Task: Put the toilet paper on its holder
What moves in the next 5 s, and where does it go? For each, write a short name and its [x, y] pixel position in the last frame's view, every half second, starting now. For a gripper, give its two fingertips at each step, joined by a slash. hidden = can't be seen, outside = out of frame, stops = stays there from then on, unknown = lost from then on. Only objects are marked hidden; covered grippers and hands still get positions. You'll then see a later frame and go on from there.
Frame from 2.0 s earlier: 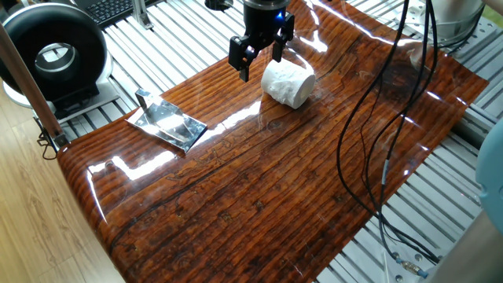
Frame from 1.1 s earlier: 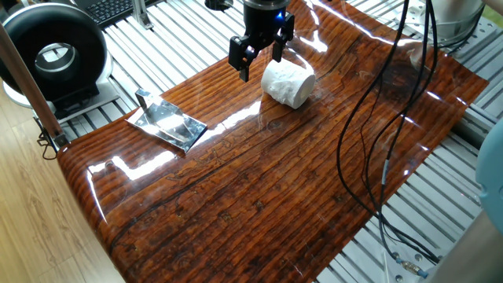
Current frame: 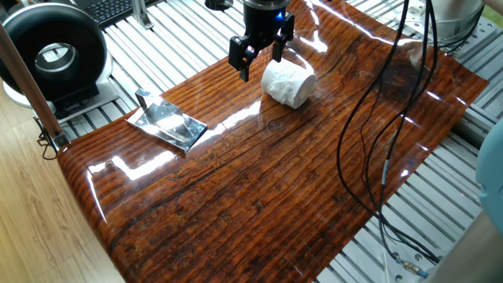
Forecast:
gripper: [244, 80]/[274, 63] [244, 80]/[274, 63] [259, 76]/[259, 75] [261, 85]/[261, 85] [261, 88]/[261, 88] [258, 86]/[261, 85] [259, 83]/[262, 82] [261, 84]/[263, 84] [263, 85]/[264, 84] [264, 86]/[265, 86] [268, 85]/[268, 85]

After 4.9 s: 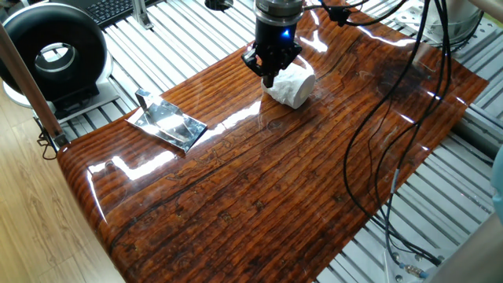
gripper: [267, 85]/[267, 85] [267, 85]/[269, 85] [269, 84]/[276, 82] [277, 79]/[288, 73] [287, 78]/[302, 67] [285, 78]/[299, 66] [283, 79]/[298, 66] [284, 81]/[299, 68] [287, 81]/[303, 66] [284, 81]/[299, 66] [282, 80]/[296, 64]

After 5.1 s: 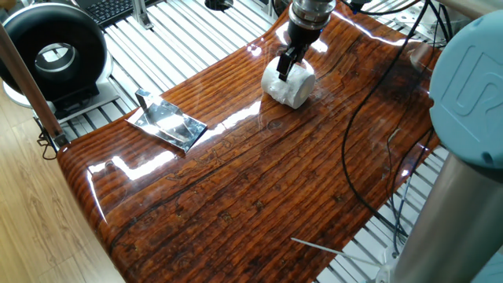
white toilet paper roll: [288, 83] [288, 83] [286, 82] [288, 79] [288, 77] [288, 74] [284, 74] [282, 75] [264, 101] [264, 102] [261, 108]
gripper: [281, 79]/[295, 63] [277, 77]/[291, 62] [275, 76]/[288, 61] [273, 78]/[285, 63] [275, 75]/[282, 67] [279, 68]/[281, 66] [280, 62]/[280, 62] [280, 58]/[281, 58] [275, 60]/[275, 60] [262, 75]/[262, 75] [250, 93]/[251, 92]

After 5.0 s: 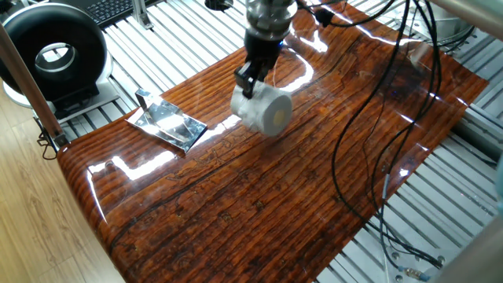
white toilet paper roll: [261, 108] [261, 108] [253, 111] [223, 124] [220, 124] [218, 123] [218, 123] [211, 124] stops
gripper: [234, 108]/[235, 108] [219, 110]/[219, 110] [209, 109]/[209, 109] [210, 109]/[210, 109] [213, 107]/[213, 106] [210, 106]/[211, 106] [202, 107]/[202, 107] [193, 109]/[193, 109] [187, 110]/[187, 110] [185, 110]/[185, 109] [181, 106]/[181, 106]

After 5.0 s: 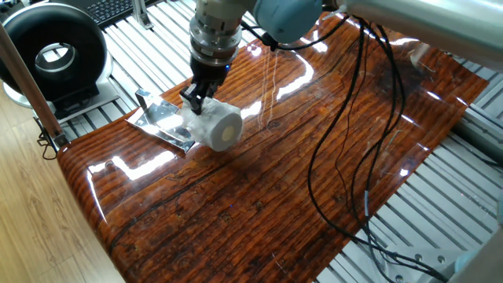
white toilet paper roll: [211, 124] [190, 122] [180, 117] [180, 117] [163, 112] [163, 108] [163, 105] [170, 106] [176, 107] [178, 106] [175, 101]
shiny metal toilet paper holder: [165, 121] [165, 121] [165, 121] [165, 121] [164, 125] [165, 123] [166, 121] [169, 120] [173, 118] [175, 117] [176, 116]
gripper: [174, 103]/[175, 103] [167, 100]/[167, 100] [157, 98]/[158, 97] [153, 95]/[153, 95] [153, 91]/[153, 90] [153, 88]/[153, 88] [157, 91]/[161, 88] [165, 96]/[175, 89] [164, 91]/[171, 86] [164, 87]/[171, 83] [166, 86]/[171, 83]

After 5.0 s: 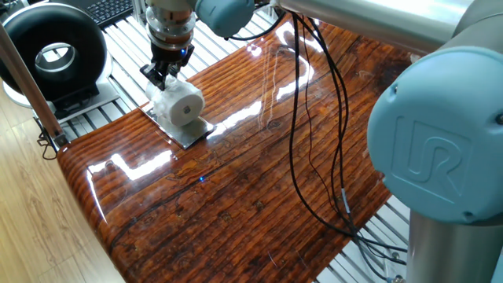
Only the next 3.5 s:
gripper: [166, 86]/[171, 83] [169, 89]/[179, 82] [166, 91]/[182, 80] [164, 92]/[184, 78] [173, 86]/[189, 74] [192, 73]/[201, 66] [229, 58]/[230, 58] [260, 59]/[260, 59]

